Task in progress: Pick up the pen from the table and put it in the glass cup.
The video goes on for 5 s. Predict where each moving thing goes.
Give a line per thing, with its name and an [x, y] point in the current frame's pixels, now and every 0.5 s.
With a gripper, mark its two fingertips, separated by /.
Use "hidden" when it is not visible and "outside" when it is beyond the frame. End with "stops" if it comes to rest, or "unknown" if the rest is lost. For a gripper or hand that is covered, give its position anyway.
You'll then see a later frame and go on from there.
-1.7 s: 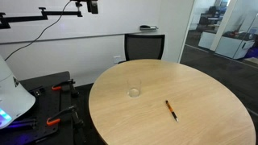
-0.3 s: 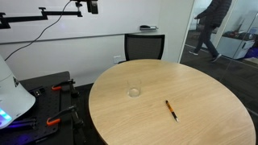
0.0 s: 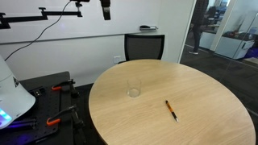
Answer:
gripper: [109, 20]/[107, 17] [125, 29]/[129, 24] [134, 36]/[139, 30] [141, 41]/[152, 34] [154, 58]/[170, 51] [160, 77]/[181, 74] [157, 89]/[177, 88] [155, 90]/[172, 88] [156, 92]/[172, 89] [160, 96]/[177, 94] [163, 103]/[180, 101]

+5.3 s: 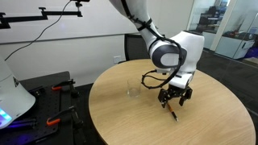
orange and black pen: [172, 111] [172, 111] [173, 110] [174, 99] [168, 79] [154, 64] [147, 60] [149, 61] [155, 61] [159, 60] [156, 60]
gripper: [164, 107]/[180, 105] [166, 111]/[178, 110] [171, 112]/[175, 111] [172, 103]/[175, 102] [169, 80]/[171, 79] [155, 64]/[156, 63] [147, 61]/[148, 61] [148, 62]/[149, 61] [155, 63]/[157, 62] [159, 60]/[161, 60] [158, 62]/[160, 61]

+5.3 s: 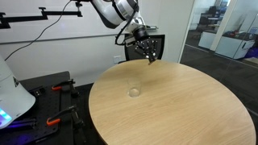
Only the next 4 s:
orange and black pen: [152, 60] [144, 59] [140, 64] [138, 68] [137, 72] [136, 79] [134, 87] stops
gripper: [152, 62]/[154, 61] [144, 59]/[146, 59] [140, 63]/[142, 63] [137, 66]/[139, 66] [137, 71]/[139, 71] [137, 75]/[141, 75] [135, 71]/[147, 70] [138, 58]/[153, 56] [141, 49]/[157, 46]

